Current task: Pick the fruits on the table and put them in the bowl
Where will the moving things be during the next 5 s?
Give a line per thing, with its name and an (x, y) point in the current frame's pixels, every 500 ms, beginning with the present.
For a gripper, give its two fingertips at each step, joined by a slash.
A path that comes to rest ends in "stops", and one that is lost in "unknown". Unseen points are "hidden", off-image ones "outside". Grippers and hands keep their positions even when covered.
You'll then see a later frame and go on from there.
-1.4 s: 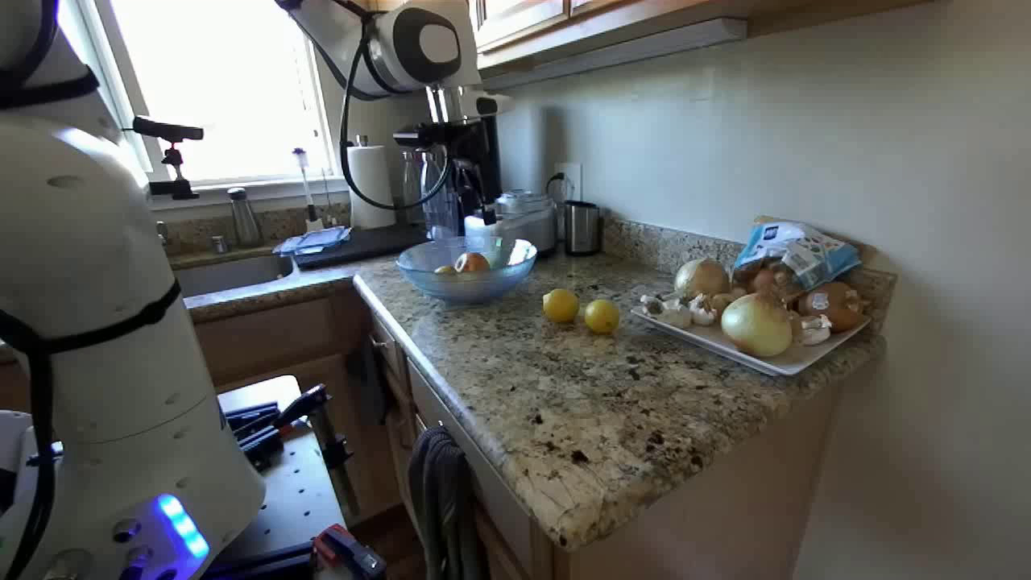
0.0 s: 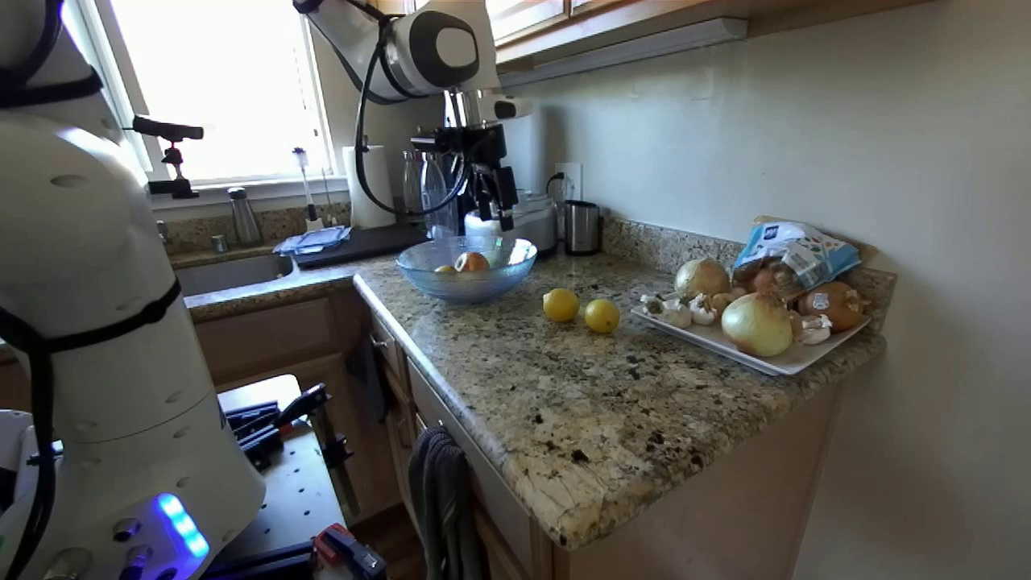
yellow lemon: (561, 304) (561, 304) (561, 304) (561, 304) (561, 304) (561, 304) (561, 304) (562, 302) (552, 286) (523, 257) (494, 228)
gripper: (508, 229)/(487, 220) (543, 249)/(522, 241) (545, 249)/(523, 240) (553, 257)/(541, 245) (561, 278)/(556, 262) (565, 302)/(560, 286) (572, 313)/(568, 298) (572, 314)/(570, 302) (580, 290)/(578, 278) (567, 238)/(561, 227) (512, 224)/(503, 215)

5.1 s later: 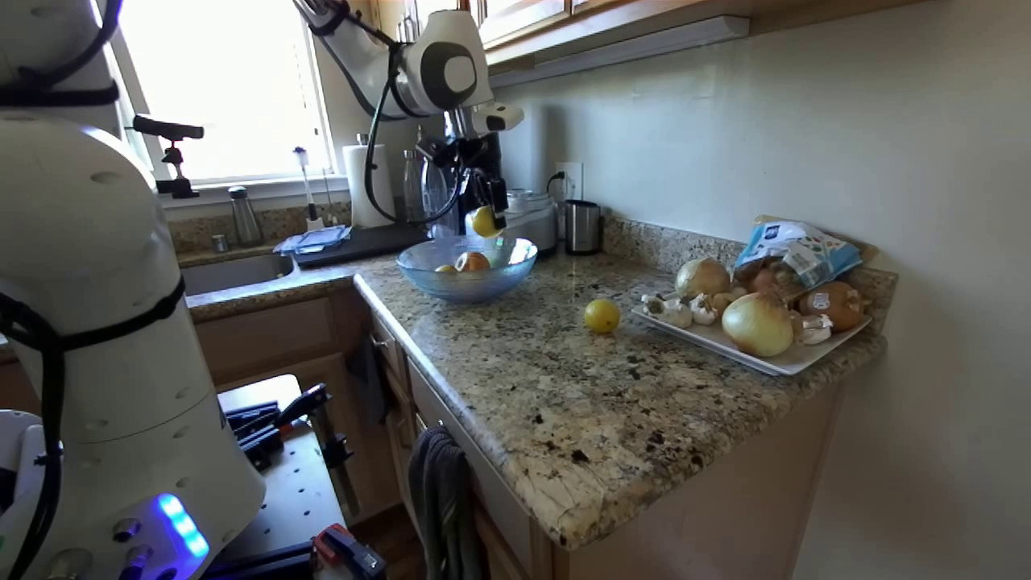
yellow lemon: (487, 221) (492, 246) (498, 271) stops
gripper: (501, 227)/(491, 219) (493, 249)/(479, 241) (505, 241)/(483, 230) (550, 218)/(529, 208) (580, 238)/(564, 224) (590, 279)/(583, 262) (609, 306)/(608, 286) (608, 321)/(610, 301) (609, 323)/(611, 302) (600, 328)/(604, 308) (596, 332)/(600, 315)

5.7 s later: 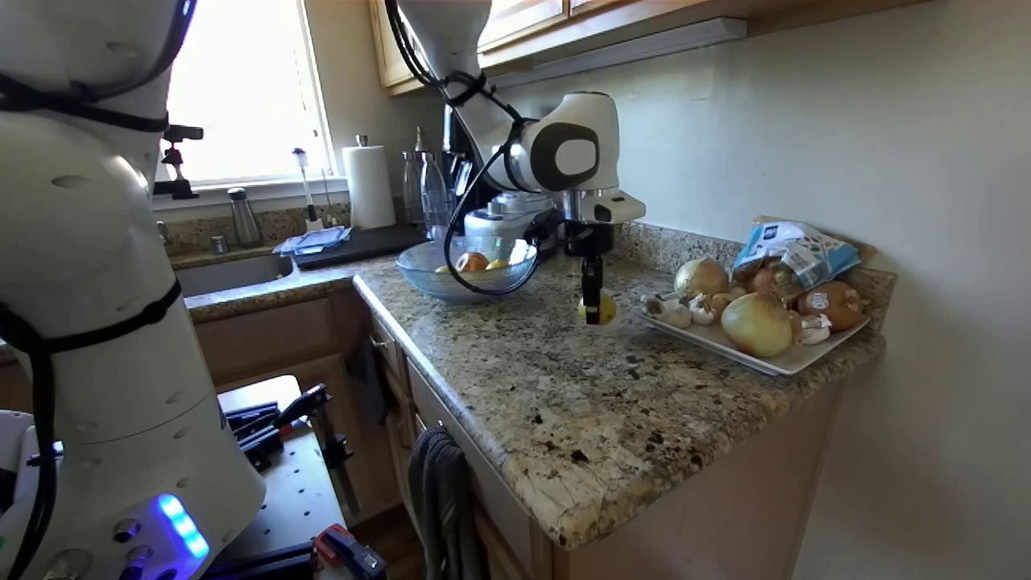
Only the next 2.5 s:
yellow lemon: (598, 308) (566, 249) (509, 218) (473, 222) (470, 250) (469, 260)
gripper: (594, 323)/(595, 310) (568, 264)/(563, 251) (515, 218)/(503, 208) (478, 233)/(462, 224) (480, 268)/(461, 259) (490, 240)/(462, 229)

